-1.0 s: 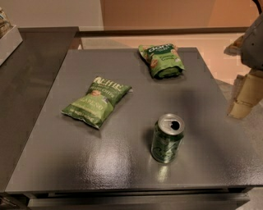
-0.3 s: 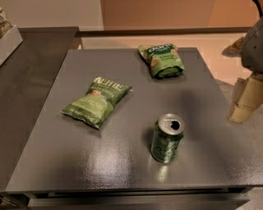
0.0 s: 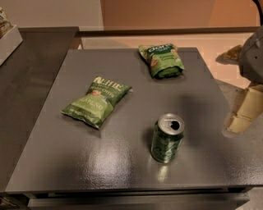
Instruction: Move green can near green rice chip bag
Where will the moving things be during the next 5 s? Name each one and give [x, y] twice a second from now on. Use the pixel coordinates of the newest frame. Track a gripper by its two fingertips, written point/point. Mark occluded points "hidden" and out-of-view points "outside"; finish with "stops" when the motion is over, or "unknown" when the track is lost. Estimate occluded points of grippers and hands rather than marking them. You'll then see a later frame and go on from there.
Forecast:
green soda can: [168, 139] [168, 139] [168, 139] [168, 139] [168, 139] [167, 136] [171, 125] [180, 99] [180, 82] [176, 75] [176, 71]
robot gripper: [216, 59]/[226, 135] [201, 73]/[214, 150] [187, 84]/[201, 161] [174, 93]/[189, 170] [164, 105]/[174, 167] [160, 113]/[166, 152] [164, 107]/[166, 135] [175, 83]/[173, 106] [177, 68]/[172, 86] [173, 62]/[168, 78] [173, 59]/[167, 73]

